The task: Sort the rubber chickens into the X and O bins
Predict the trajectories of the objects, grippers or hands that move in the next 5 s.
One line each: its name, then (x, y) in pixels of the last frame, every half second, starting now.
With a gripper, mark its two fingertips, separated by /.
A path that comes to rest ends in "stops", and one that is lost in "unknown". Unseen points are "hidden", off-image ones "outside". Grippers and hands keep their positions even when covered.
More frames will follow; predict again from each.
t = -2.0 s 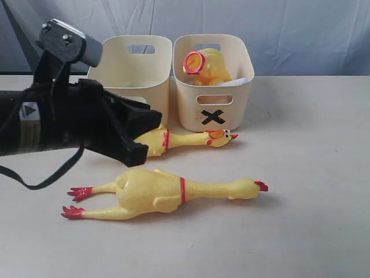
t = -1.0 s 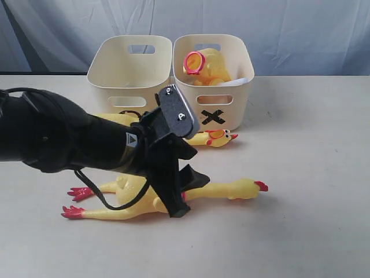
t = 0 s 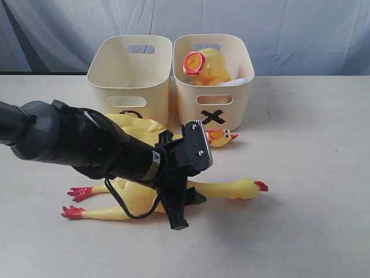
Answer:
yellow rubber chicken with thin collar: (161, 194) (160, 194) (162, 193) (169, 188) (182, 170) (179, 150) (158, 120) (136, 90) (93, 46) (68, 17) (73, 9)
robot's left gripper: (199, 172)/(204, 200) (195, 178)/(200, 205) (194, 179)/(199, 205) (204, 170)/(209, 195) (210, 144)/(219, 170) (207, 125)/(218, 150) (202, 97)/(217, 117) (165, 46)/(185, 63) outside outside outside

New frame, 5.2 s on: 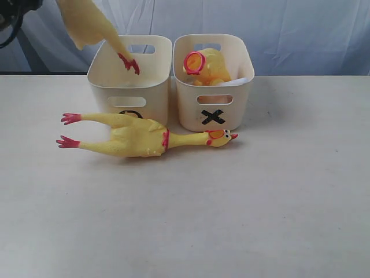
yellow rubber chicken with thin collar: (83, 12) (116, 33) (123, 50) (124, 55) (122, 56) (119, 57) (119, 58) (120, 58) (118, 57) (122, 53) (124, 53)
robot's left gripper: outside outside (111, 21)/(121, 16) (113, 27)/(124, 23) (108, 31)/(124, 25) (100, 37)/(120, 33) (105, 28)/(127, 35) (97, 28)/(124, 35) (96, 30)/(123, 22) (91, 19)/(118, 8) (100, 15)/(128, 7)

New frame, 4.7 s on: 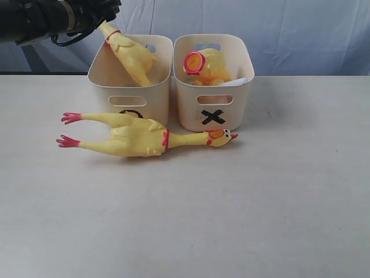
robot's left gripper: (91, 17)/(118, 5) (104, 3)/outside (115, 5)/(115, 5) (74, 28)/(74, 28) (89, 82)/(89, 82) (147, 142)/(147, 143) (177, 132)/(179, 161) (191, 129)/(194, 154) (192, 130)/(198, 153) (191, 128)/(198, 150) (188, 128)/(195, 148)

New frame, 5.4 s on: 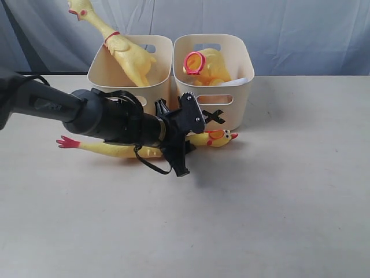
yellow rubber chicken with bow tie: (143, 138) (147, 148) (147, 149) (136, 136) (126, 110) (96, 60) (36, 12) (19, 3) (41, 6) (67, 8) (72, 2)
robot's left gripper: (188, 132)/(194, 148) (193, 140)/(196, 151) (198, 128)/(203, 137) (188, 102)/(194, 110) (189, 73)/(197, 82) outside/(175, 7) outside outside outside outside outside

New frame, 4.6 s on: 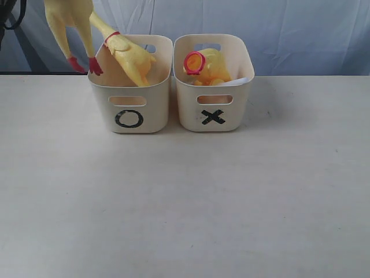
yellow rubber chicken with bow tie: (69, 7) (73, 2) (80, 4) (90, 9) (107, 16) (121, 34) (129, 49) (137, 57) (147, 61) stops
robot's left gripper: outside outside outside outside outside outside outside outside outside outside (111, 12)/(111, 13)

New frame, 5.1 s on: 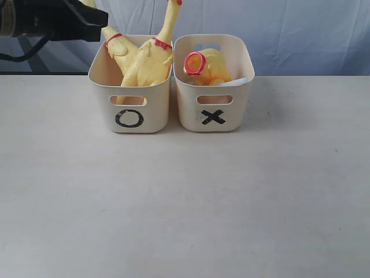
robot's left gripper: (105, 17)/(106, 18) (57, 38)/(57, 38) outside outside outside outside outside outside outside outside outside

